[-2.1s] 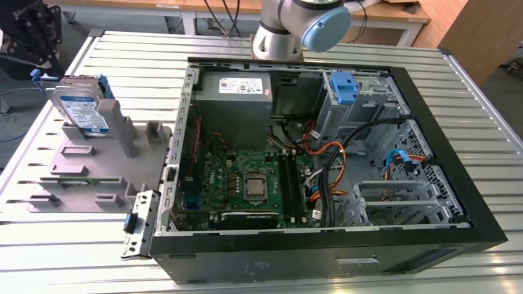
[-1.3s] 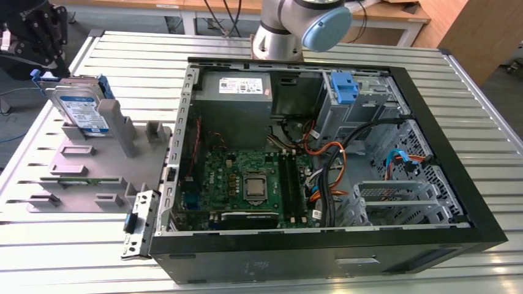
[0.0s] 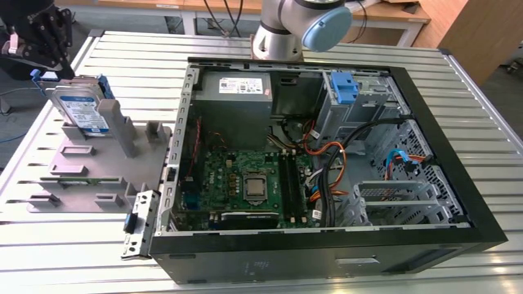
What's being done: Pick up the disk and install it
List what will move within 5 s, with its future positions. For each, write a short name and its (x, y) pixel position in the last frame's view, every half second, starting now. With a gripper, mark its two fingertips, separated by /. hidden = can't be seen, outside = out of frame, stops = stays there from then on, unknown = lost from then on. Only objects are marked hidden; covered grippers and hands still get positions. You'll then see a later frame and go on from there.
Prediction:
gripper: (68, 81)/(68, 82) (69, 81)/(69, 81) (69, 81)/(69, 81) (69, 80)/(69, 81) (69, 80)/(69, 80) (68, 80)/(68, 80) (68, 80)/(67, 80) (68, 80)/(67, 81) (71, 76)/(64, 85) (73, 72)/(61, 88) (74, 70)/(60, 89)

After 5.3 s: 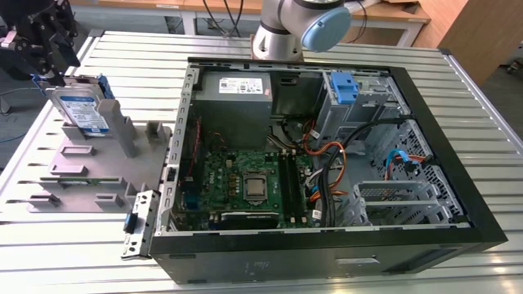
gripper: (74, 70)/(60, 89) (74, 71)/(60, 90) (74, 71)/(60, 90) (74, 71)/(60, 90) (74, 72)/(61, 91) (74, 73)/(62, 92) (74, 74)/(63, 93) (75, 76)/(65, 95) (76, 79)/(67, 97) (77, 81)/(68, 100) (78, 83)/(70, 102)

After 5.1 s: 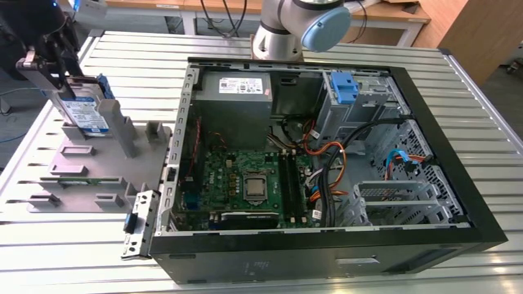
gripper: (78, 83)/(70, 102) (79, 84)/(70, 103) (79, 84)/(71, 103) (78, 84)/(69, 103) (75, 84)/(66, 103) (71, 84)/(62, 103) (67, 84)/(58, 103) stops

